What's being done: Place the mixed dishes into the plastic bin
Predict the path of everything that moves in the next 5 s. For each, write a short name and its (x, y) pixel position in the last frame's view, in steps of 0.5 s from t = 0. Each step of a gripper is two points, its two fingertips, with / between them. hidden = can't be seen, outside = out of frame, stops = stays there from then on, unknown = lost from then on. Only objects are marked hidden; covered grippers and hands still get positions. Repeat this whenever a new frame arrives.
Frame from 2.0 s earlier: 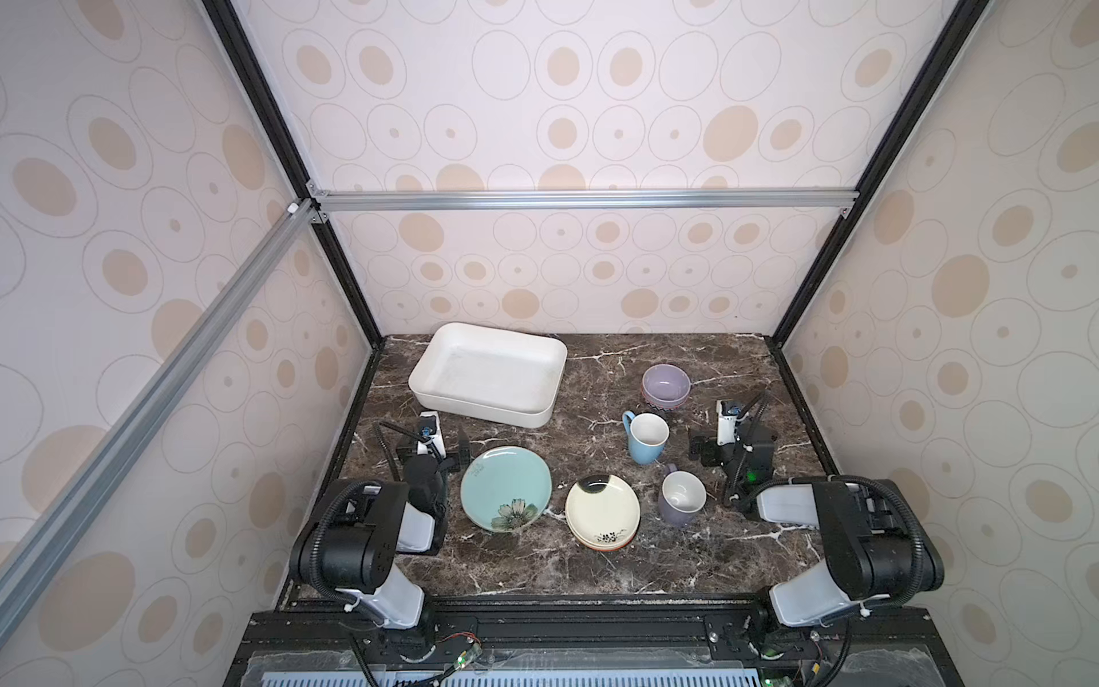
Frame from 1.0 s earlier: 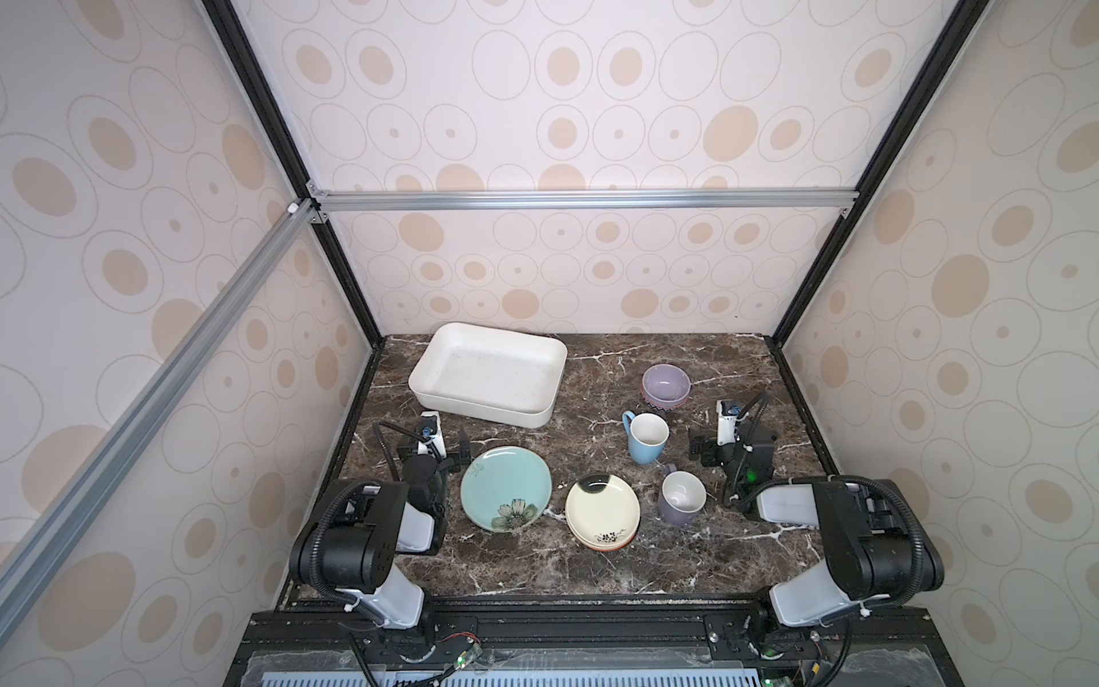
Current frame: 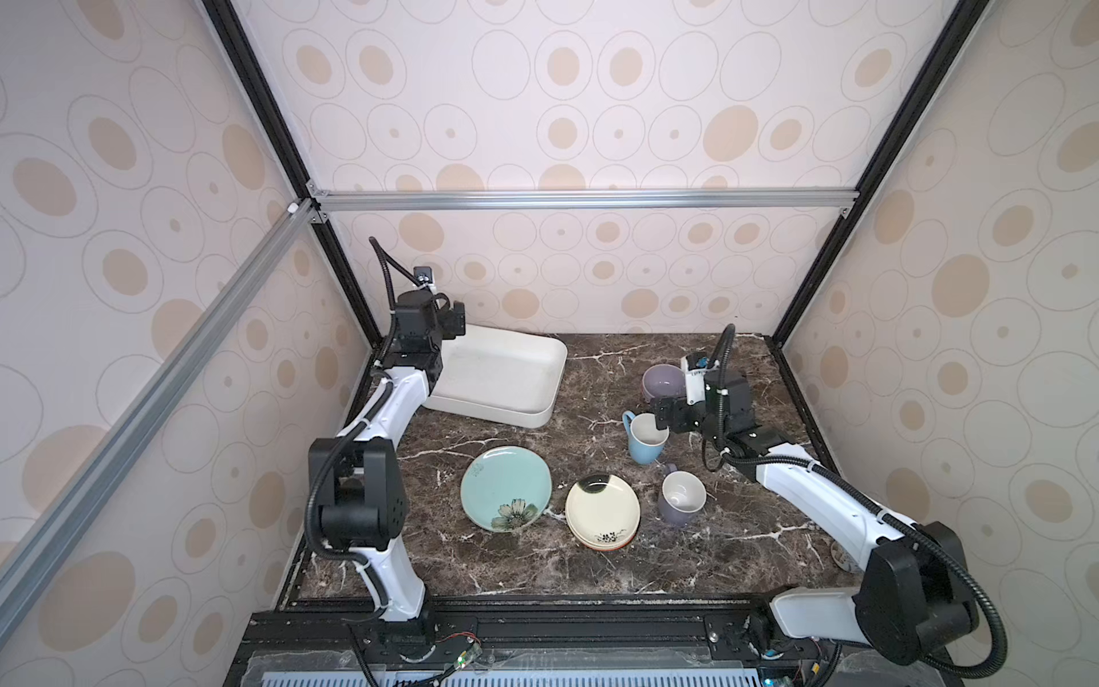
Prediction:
white plastic bin: (488, 374) (488, 374) (490, 374) (502, 374) (517, 376) stops
robot's left gripper: (406, 304)/(451, 303) (396, 356)/(433, 354) (409, 364)/(439, 363) (429, 387)/(439, 386) (445, 394)/(448, 394) (446, 399)/(450, 399) (440, 400)/(463, 402) (432, 395)/(460, 391) (452, 470)/(478, 462) (455, 504)/(478, 494) (455, 502)/(478, 490)
robot's right gripper: (656, 398)/(697, 393) (626, 421)/(665, 410) (618, 431)/(656, 420) (621, 437)/(659, 426) (626, 441)/(664, 429) (628, 445)/(666, 433) (628, 445)/(667, 434) (626, 448)/(664, 437) (582, 451)/(604, 442) (545, 463)/(562, 456) (541, 470)/(559, 463)

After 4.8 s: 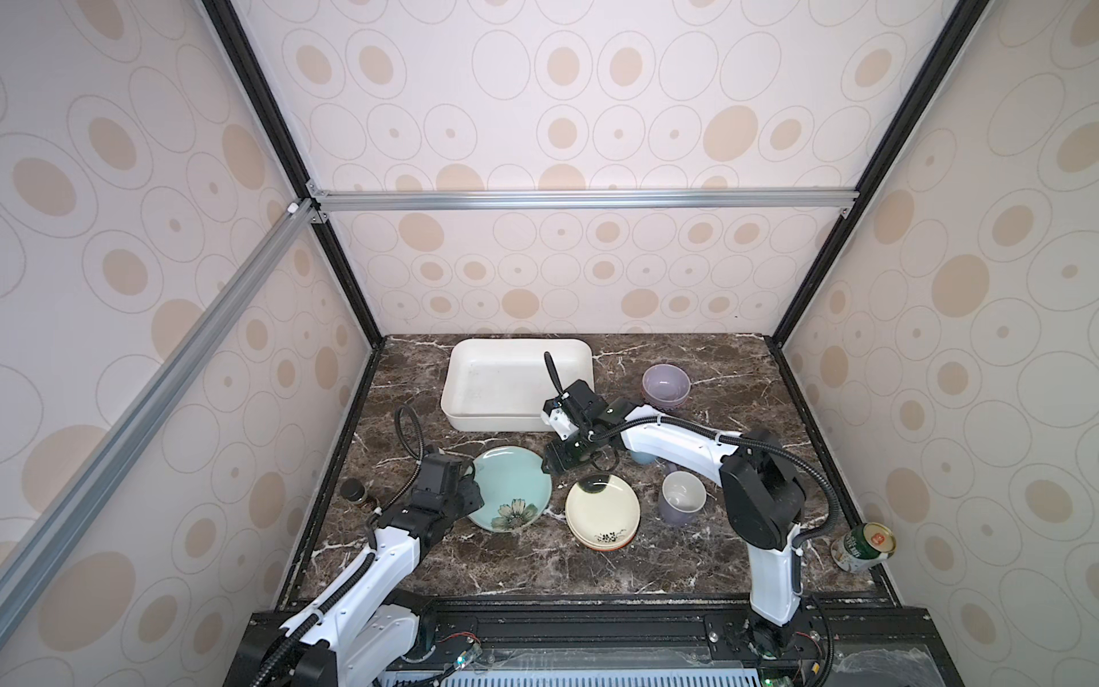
green flower plate: (507, 489) (507, 489) (507, 489) (512, 487) (519, 485) (523, 482) (522, 481) (518, 459) (514, 432) (506, 403) (496, 385)
robot's left gripper: (454, 499)/(477, 487) (455, 503)/(479, 491) (457, 506)/(483, 493) (464, 501)/(489, 489) (476, 497)/(483, 494) (482, 491)/(485, 489) (482, 483)/(484, 482) (480, 472)/(482, 471) (480, 447)/(482, 446) (464, 394)/(466, 393) (461, 377)/(463, 376)
robot's right gripper: (540, 468)/(558, 461) (540, 470)/(558, 464) (537, 470)/(552, 465) (539, 478)/(553, 473) (541, 481)/(555, 476) (544, 479)/(561, 473) (538, 472)/(571, 458) (545, 463)/(579, 449) (555, 457)/(589, 443) (564, 443)/(600, 430) (577, 434)/(613, 423)

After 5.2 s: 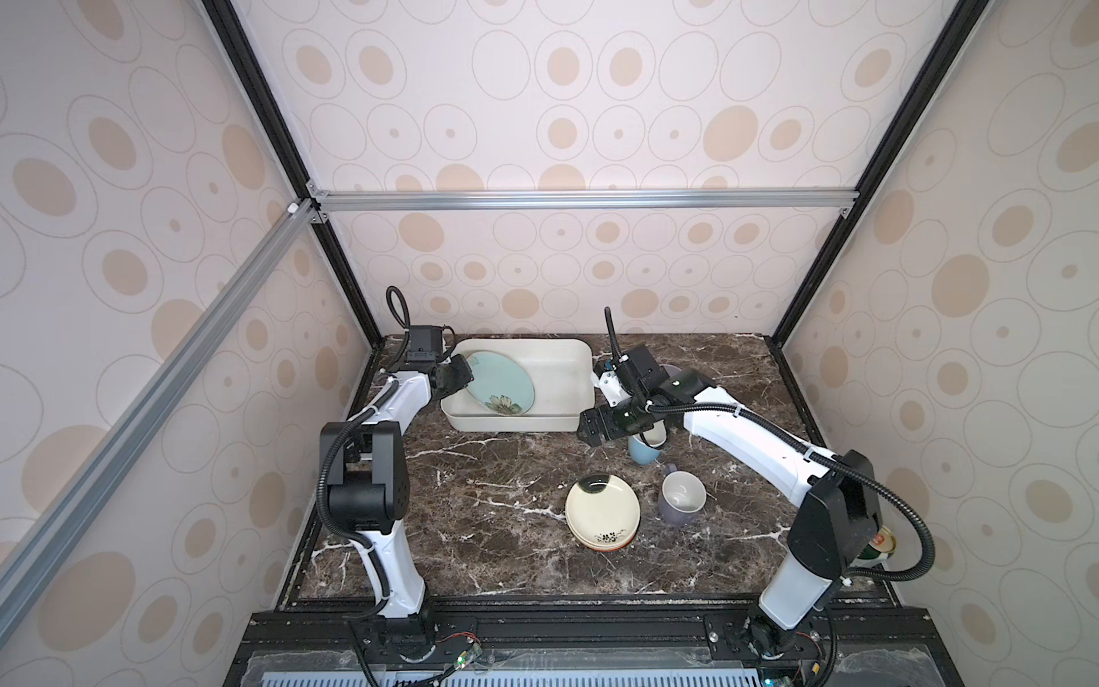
cream plate with dark patch: (603, 510) (603, 510) (603, 510) (603, 510) (603, 510) (603, 510) (603, 510) (603, 510) (594, 509) (564, 505) (547, 503)
yellow patterned plate: (603, 514) (603, 514) (603, 514) (603, 514) (603, 514) (603, 514) (603, 514) (603, 514) (594, 514) (565, 510) (549, 508)
orange plate: (603, 517) (603, 517) (603, 517) (603, 517) (603, 517) (603, 517) (603, 517) (603, 517) (594, 516) (565, 511) (549, 510)
robot's left gripper: (464, 376)/(465, 375) (467, 378)/(468, 377) (460, 385)/(469, 381) (459, 387)/(474, 381) (503, 388)/(524, 385) (505, 469)/(528, 468) (498, 466)/(526, 464) (494, 468)/(522, 466) (493, 466)/(522, 464) (490, 470)/(518, 468) (487, 493)/(512, 488)
robot's right gripper: (578, 433)/(614, 423) (576, 431)/(612, 421) (578, 428)/(614, 420) (579, 428)/(615, 419) (602, 432)/(640, 422) (601, 513)/(641, 498) (602, 528)/(644, 519) (598, 526)/(639, 521) (589, 529)/(630, 524) (559, 515)/(597, 509) (542, 506)/(578, 498)

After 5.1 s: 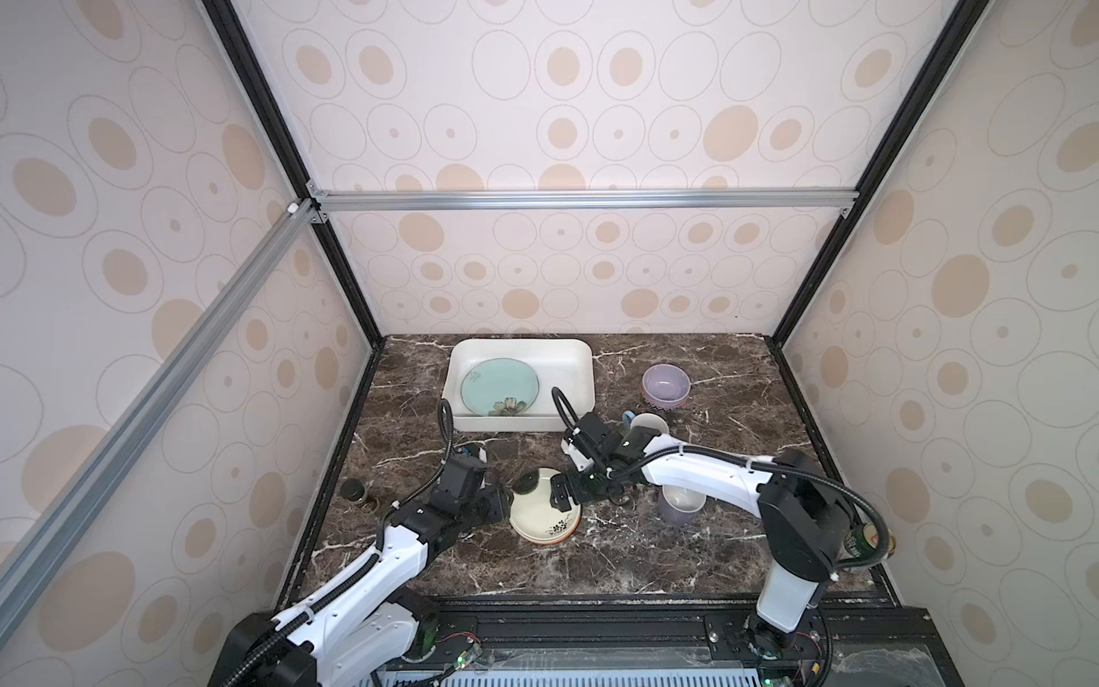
cream plate with dark patch: (544, 503) (544, 503) (546, 502) (551, 495) (543, 476) (535, 421) (514, 380) (505, 385) stops
robot's left gripper: (489, 501)/(512, 496) (501, 510)/(520, 508) (509, 504)/(516, 504) (515, 488)/(517, 488) (514, 465)/(515, 465) (501, 414)/(502, 414) (480, 369)/(481, 368) (481, 375)/(482, 375) (470, 380)/(474, 379) (465, 388)/(479, 384) (496, 429)/(516, 427)
robot's right gripper: (550, 501)/(587, 492) (580, 499)/(618, 490) (589, 498)/(627, 492) (592, 493)/(629, 488) (592, 484)/(629, 478) (593, 475)/(630, 468) (593, 464)/(629, 457) (596, 456)/(632, 451) (595, 453)/(631, 450) (597, 451)/(632, 448) (606, 465)/(644, 460)

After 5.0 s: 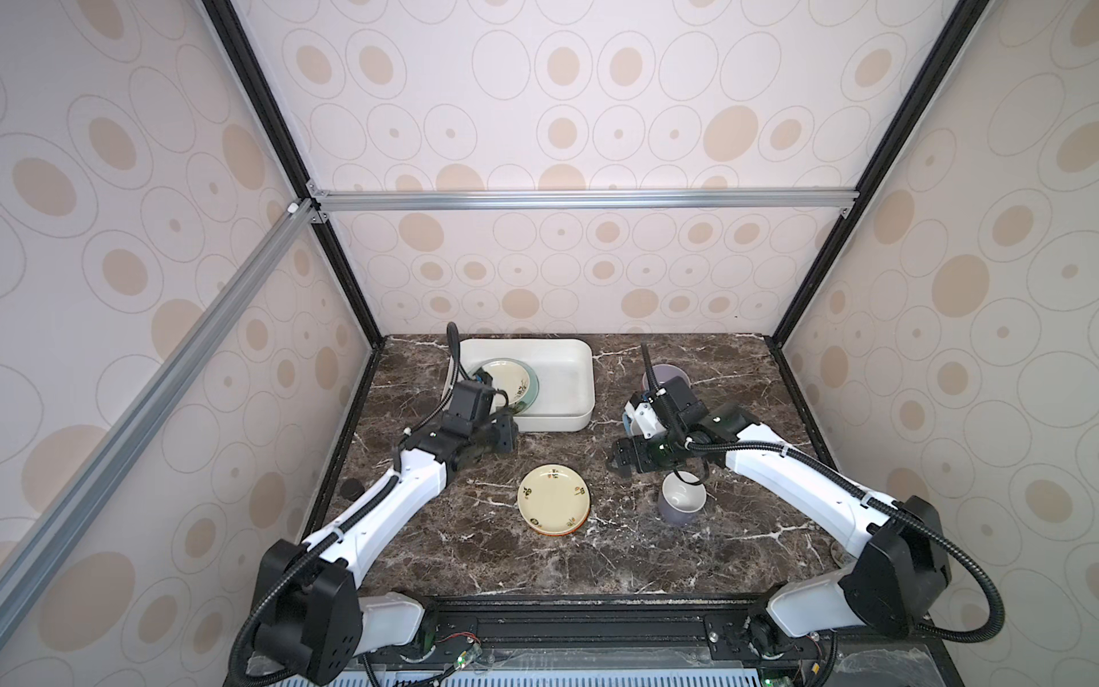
yellow patterned plate: (553, 498) (553, 498) (555, 498) (559, 496) (560, 493) (561, 495) (561, 495) (561, 494) (557, 491) (547, 474) (548, 468)
robot's left gripper: (496, 429)/(516, 427) (508, 497)/(528, 496) (516, 501)/(532, 501) (530, 482)/(532, 482) (525, 480)/(526, 480) (517, 488)/(518, 488) (513, 489)/(532, 491) (528, 483)/(530, 483) (523, 480)/(525, 480) (517, 458)/(518, 458) (517, 453)/(518, 454)
robot's right gripper: (606, 465)/(644, 460) (605, 516)/(643, 505) (609, 517)/(648, 506) (608, 518)/(647, 507) (606, 515)/(645, 503) (606, 515)/(645, 503) (606, 515)/(645, 503) (609, 515)/(648, 503) (609, 516)/(647, 503) (606, 507)/(645, 494) (606, 507)/(645, 493)

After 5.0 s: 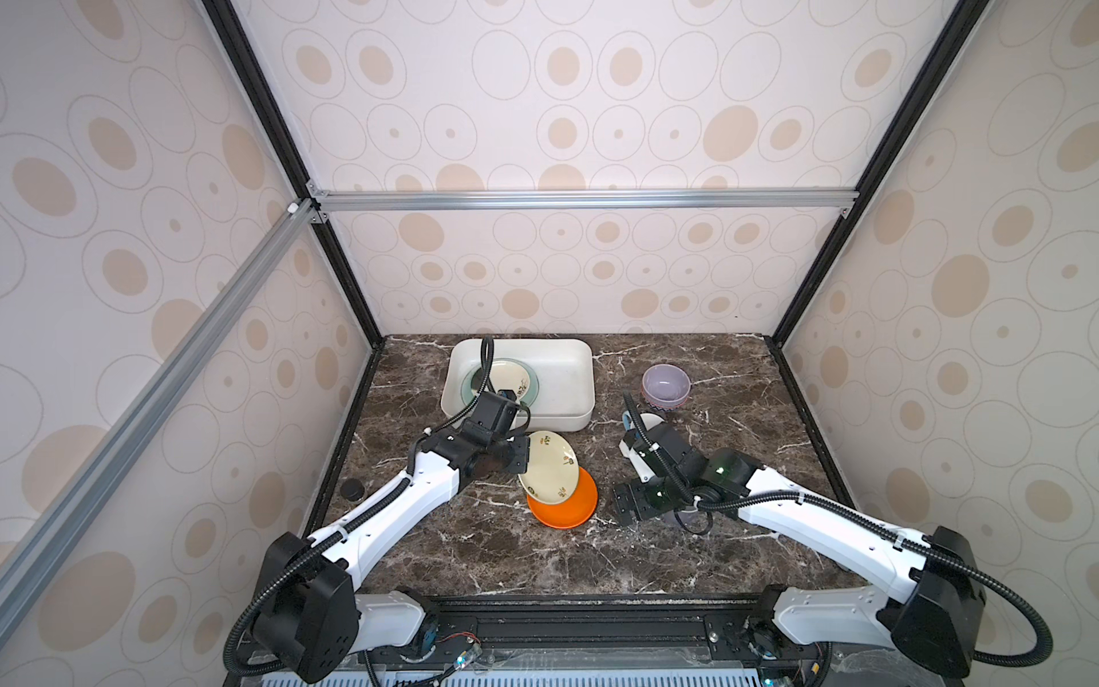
yellow patterned plate: (548, 467) (533, 428) (519, 388) (505, 379) stops
robot's left gripper: (517, 452)/(518, 452) (517, 418)/(518, 418) (489, 377)/(490, 377) (476, 366)/(477, 366) (472, 374)/(473, 373) (466, 380)/(467, 380) (459, 383)/(472, 379) (472, 389)/(486, 385) (505, 470)/(524, 469) (521, 494)/(539, 494) (531, 501)/(542, 502)
robot's right gripper: (606, 506)/(645, 493) (604, 494)/(643, 480) (603, 464)/(643, 452) (601, 442)/(640, 432) (603, 443)/(642, 434) (603, 444)/(642, 436) (604, 446)/(643, 438) (610, 452)/(648, 444) (608, 496)/(646, 484) (612, 516)/(651, 504) (607, 516)/(647, 503)

